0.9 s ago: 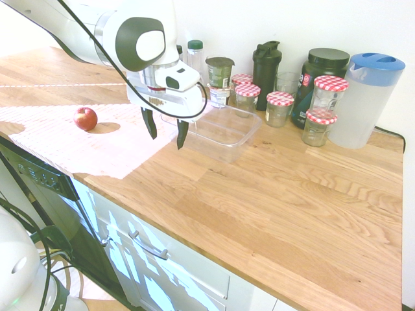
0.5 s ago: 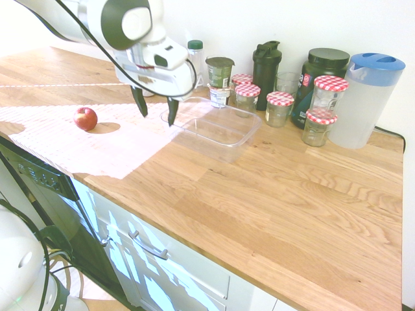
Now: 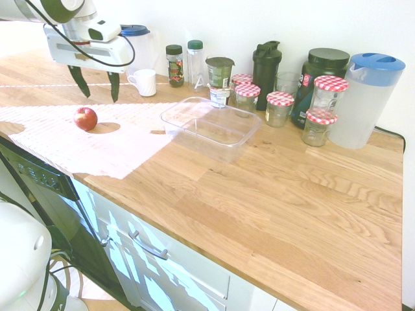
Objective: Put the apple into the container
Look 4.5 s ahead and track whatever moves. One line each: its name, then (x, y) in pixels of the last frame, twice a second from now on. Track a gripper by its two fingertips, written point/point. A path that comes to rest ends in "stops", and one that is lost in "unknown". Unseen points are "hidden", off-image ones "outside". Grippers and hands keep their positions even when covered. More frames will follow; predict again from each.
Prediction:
red apple: (86, 119) (86, 119) (86, 119) (86, 119) (94, 105) (147, 80) (208, 99) (211, 116) (210, 123) (210, 124)
gripper: (115, 100)/(89, 96) (90, 106)/(64, 106) (97, 116)/(73, 118) (99, 115)/(75, 117) (97, 113)/(78, 114) (167, 79)/(150, 77) (224, 100)/(206, 95) (226, 123)/(208, 117) (223, 125)/(206, 120) (224, 125)/(204, 119)

